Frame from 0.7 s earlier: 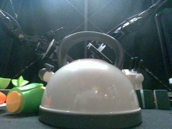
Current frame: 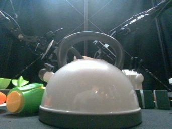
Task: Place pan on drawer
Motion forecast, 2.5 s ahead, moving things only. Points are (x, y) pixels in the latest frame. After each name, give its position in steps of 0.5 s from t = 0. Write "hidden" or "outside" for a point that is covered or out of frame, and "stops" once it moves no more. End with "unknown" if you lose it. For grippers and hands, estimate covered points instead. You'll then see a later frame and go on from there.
small pan with gray handle: (86, 62) (100, 70) hidden hidden hidden hidden
robot's right gripper: (95, 62) (111, 65) (122, 66) (126, 69) (127, 70) (127, 69)

